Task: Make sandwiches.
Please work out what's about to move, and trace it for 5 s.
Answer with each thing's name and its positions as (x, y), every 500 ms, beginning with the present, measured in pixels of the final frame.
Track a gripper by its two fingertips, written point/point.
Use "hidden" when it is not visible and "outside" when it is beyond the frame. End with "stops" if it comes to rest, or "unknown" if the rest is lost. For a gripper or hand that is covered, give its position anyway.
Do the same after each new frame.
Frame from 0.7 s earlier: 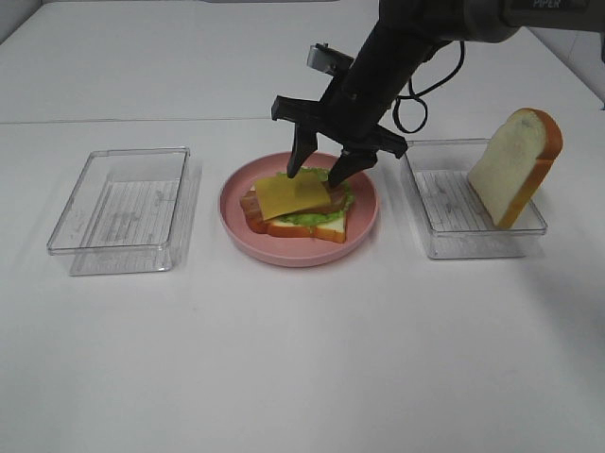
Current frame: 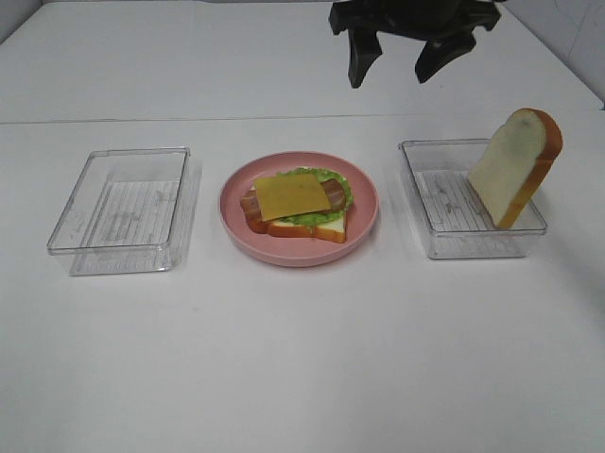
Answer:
white bread slice: (515, 168) (515, 168) (515, 168) (513, 161) (504, 128) (444, 83) (298, 116) (277, 156) (285, 177) (293, 186) (295, 188)
black robot gripper: (355, 87)/(422, 81) (453, 66)/(522, 73) (519, 71)/(589, 86) (505, 126)/(565, 135) (508, 103)/(549, 104) (459, 61)/(488, 62) (315, 97)/(340, 107) (293, 138)/(317, 150) (287, 148)/(331, 181) (316, 146)/(378, 179) (382, 132)/(460, 144)

